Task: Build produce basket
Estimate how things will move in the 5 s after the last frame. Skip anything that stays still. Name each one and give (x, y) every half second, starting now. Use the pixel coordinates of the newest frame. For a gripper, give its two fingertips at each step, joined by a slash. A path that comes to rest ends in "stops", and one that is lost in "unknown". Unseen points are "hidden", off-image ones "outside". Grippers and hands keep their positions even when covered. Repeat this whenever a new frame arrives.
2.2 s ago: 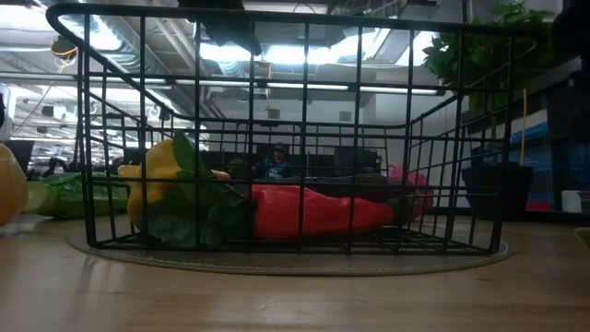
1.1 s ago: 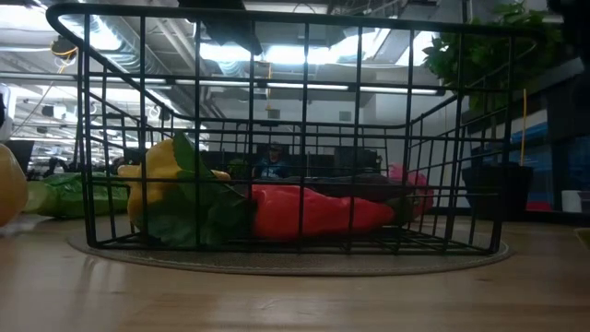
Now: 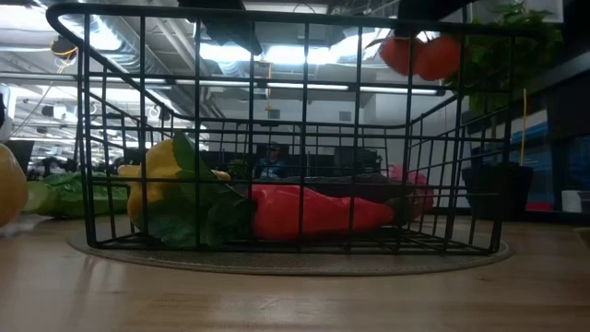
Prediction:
tomatoes on the vine: (420, 55) (387, 58) (336, 170) stops
orange cluster with leaves: (585, 237) (585, 237) (585, 237) (585, 237) (585, 237) (582, 235) (577, 231) (564, 207) stops
long red pepper with leaves: (277, 209) (277, 209) (264, 203) stops
robot's right gripper: (394, 43)/(394, 43) (350, 47)/(354, 48) (403, 59)/(408, 63) (492, 44)/(500, 48) (574, 45)/(588, 59) outside outside outside outside outside outside

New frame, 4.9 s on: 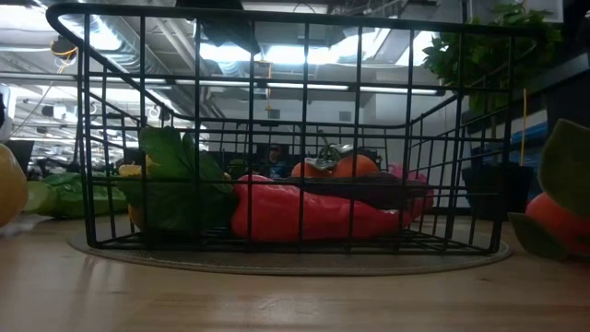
orange cluster with leaves: (562, 203) (562, 202) (559, 207) (570, 204) (530, 147) (450, 58) (387, 8) (346, 16) (305, 24) (294, 21) (281, 18)
robot's left gripper: (259, 51)/(255, 42) (259, 51)/(254, 42) (259, 51)/(255, 42) (261, 73)/(256, 66) (260, 52)/(255, 43) (253, 51)/(247, 42) (238, 19)/(230, 6) (219, 0)/outside (218, 3)/outside (240, 11)/(240, 2) (240, 12)/(240, 3)
robot's right gripper: outside outside outside outside outside outside outside outside (311, 3)/(312, 4) outside outside

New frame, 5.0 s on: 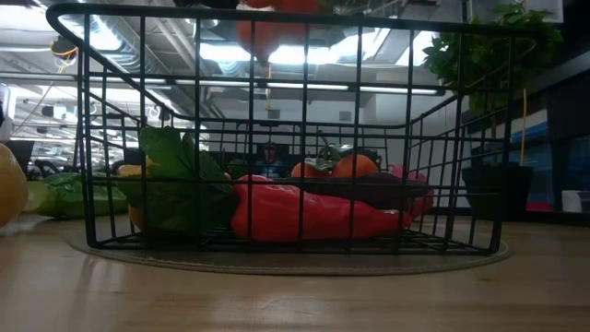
tomatoes on the vine: (336, 170) (339, 170) (339, 170) (339, 170) (339, 170) (339, 170) (339, 170) (339, 170) (339, 170) (340, 172) (344, 182)
orange cluster with leaves: (281, 18) (256, 149) (251, 175) (251, 175) (251, 175) (251, 175) (251, 175) (251, 175) (251, 175) (255, 176) (278, 177)
robot's left gripper: (240, 12)/(240, 3) (240, 12)/(240, 3) (239, 12)/(240, 3) (188, 15)/outside outside outside outside outside stops
robot's right gripper: outside outside/(317, 3) outside/(472, 9) outside outside outside outside outside outside outside outside

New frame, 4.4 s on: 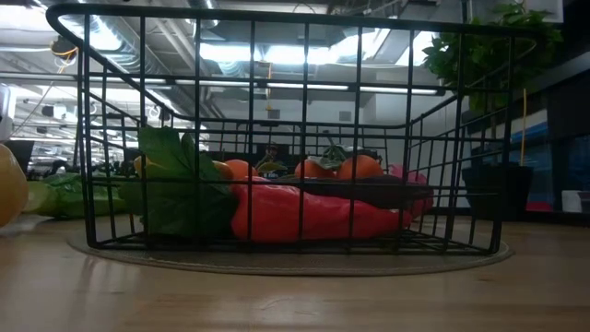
tomatoes on the vine: (339, 170) (343, 180) (347, 190) (350, 200) stops
orange cluster with leaves: (251, 175) (273, 177) (296, 179) (318, 181) stops
pink dragon fruit: (404, 192) (404, 192) (404, 192) (404, 192) (404, 192) (404, 192) (402, 192) (401, 193) (397, 167) (386, 103) (375, 39)
robot's right gripper: outside outside outside outside (371, 56)/(393, 56) (382, 128)/(402, 123) (383, 175)/(403, 170) (377, 181)/(391, 178) (383, 176)/(384, 176) (346, 90)/(346, 90) outside

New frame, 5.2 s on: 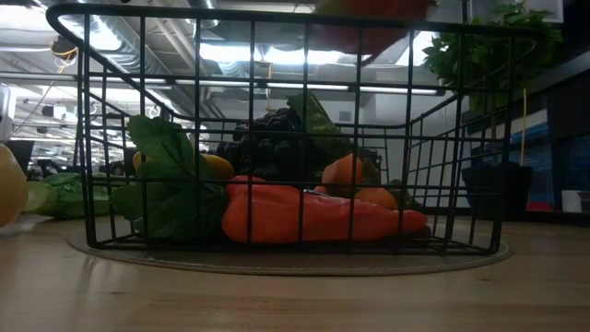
pink dragon fruit: (371, 14) (391, 86) (411, 146) (417, 152) stops
robot's right gripper: outside outside outside (398, 10)/(409, 17) outside (461, 49)/(469, 56) (440, 73)/(442, 84) (450, 56)/(447, 60) (471, 54)/(471, 54) (474, 94)/(474, 94) (471, 103)/(471, 103)

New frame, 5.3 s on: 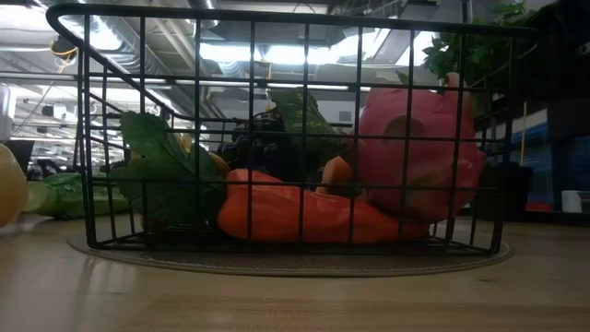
robot's left gripper: outside outside outside outside outside outside outside (54, 63)/(42, 51) outside outside outside
robot's right gripper: (477, 78)/(477, 78) (475, 78)/(474, 79) (475, 71)/(475, 72) (482, 43)/(481, 43) (479, 73)/(478, 74) stops

